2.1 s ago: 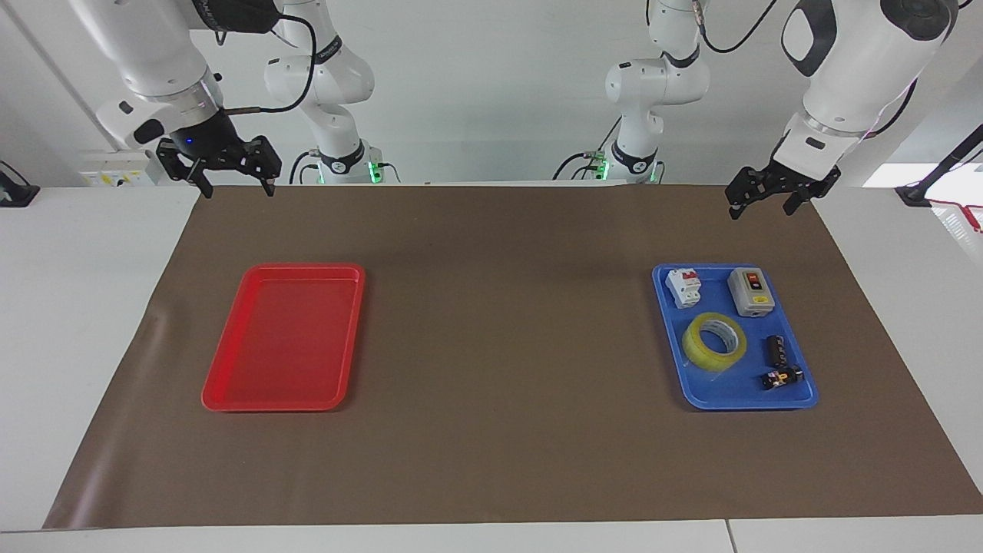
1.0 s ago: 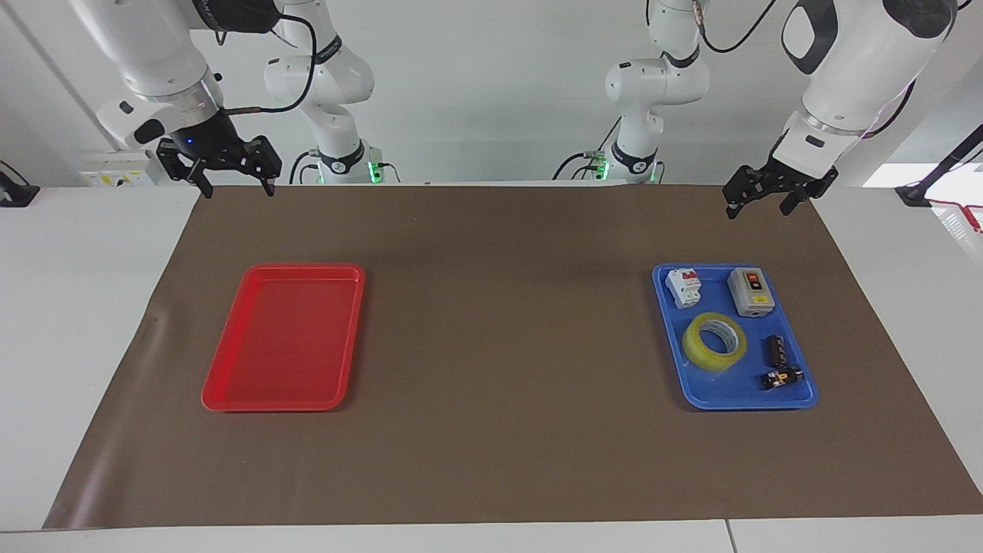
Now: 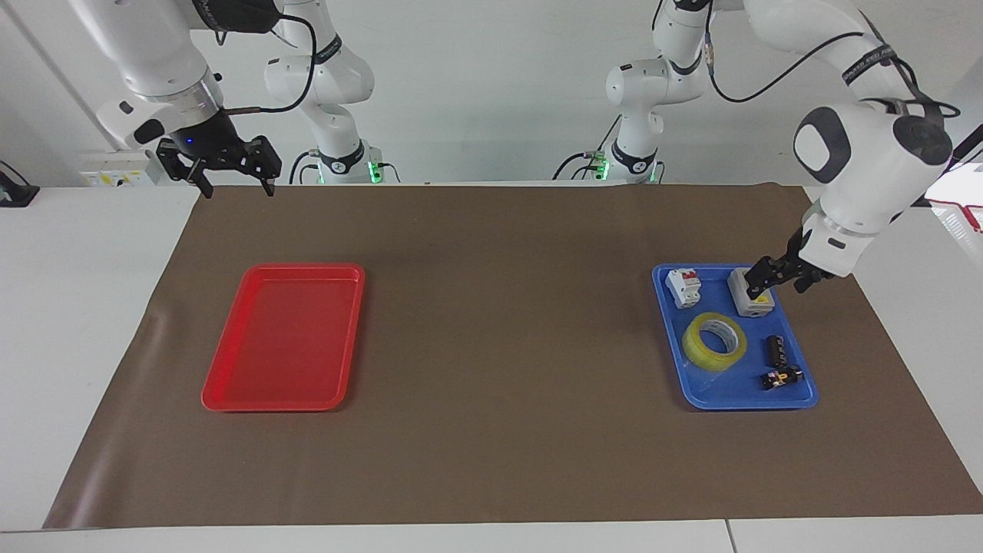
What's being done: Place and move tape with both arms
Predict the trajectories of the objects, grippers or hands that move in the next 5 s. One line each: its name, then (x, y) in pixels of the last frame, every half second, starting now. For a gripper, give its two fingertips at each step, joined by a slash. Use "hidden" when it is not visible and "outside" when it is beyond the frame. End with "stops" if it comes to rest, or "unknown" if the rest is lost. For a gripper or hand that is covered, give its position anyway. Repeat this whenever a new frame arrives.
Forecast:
yellow tape roll: (714, 341) (714, 341) (716, 340) (703, 322) (571, 327) (504, 339) stops
robot's left gripper: (757, 292)/(801, 285) (732, 332)/(768, 326) (733, 335)/(745, 333) (733, 313)/(742, 311) (589, 319)/(598, 316) (521, 333)/(529, 329) (513, 334)/(536, 323) (631, 320)/(670, 301) (729, 261)/(775, 252) (735, 221)/(784, 217) (724, 219)/(772, 217)
robot's right gripper: (211, 193)/(268, 192) (210, 193)/(268, 192) (210, 193)/(268, 192) (210, 193)/(268, 192) (210, 193)/(268, 192) (211, 193)/(268, 192) (211, 195)/(268, 194) (209, 218)/(266, 217) (338, 249)/(391, 244) (429, 298)/(476, 295) (457, 338)/(499, 337)

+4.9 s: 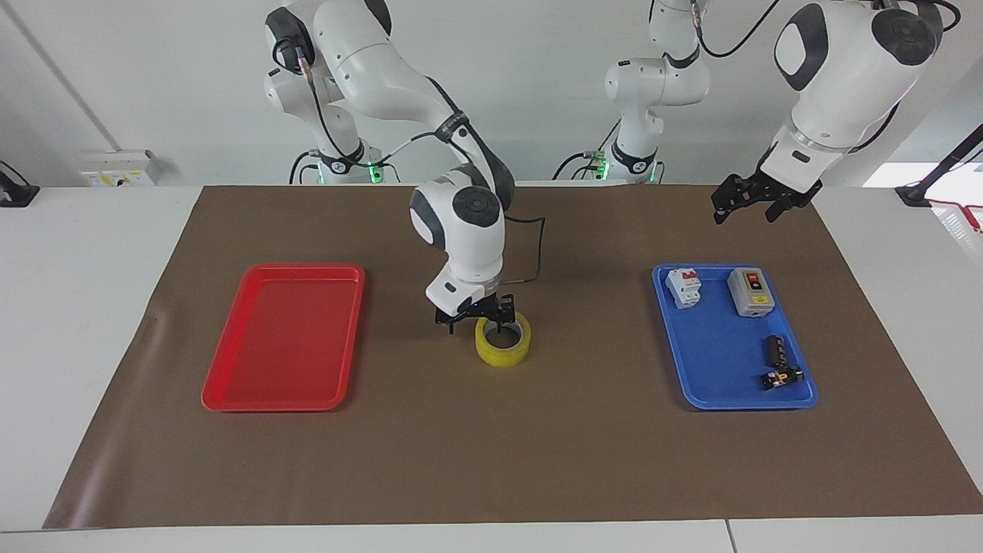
yellow tape roll: (502, 336) (502, 336) (499, 336) (454, 321) (340, 300) (297, 307) (291, 310) stops
robot's right gripper: (453, 332)/(497, 332) (468, 339)/(504, 336) (474, 345)/(484, 344) (436, 334)/(447, 334) (303, 309)/(314, 305) (270, 327)/(280, 322) (264, 330)/(274, 325) (268, 332)/(277, 327) (265, 336)/(281, 326) (266, 322)/(310, 303) (245, 243)/(299, 240)

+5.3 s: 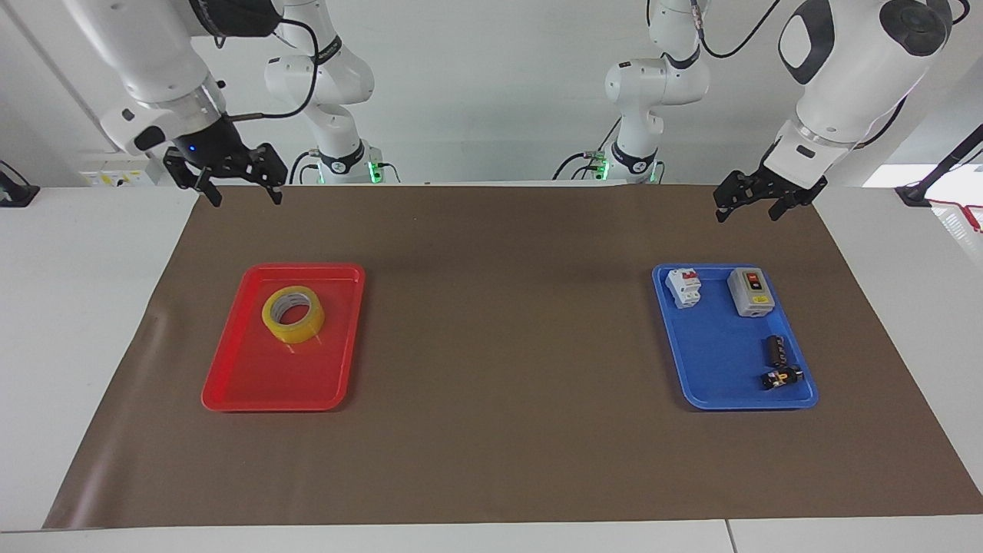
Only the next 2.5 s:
robot's right gripper: (217, 200)/(274, 198) (201, 197)/(258, 197) (196, 186)/(254, 186) (194, 195)/(254, 195) stops

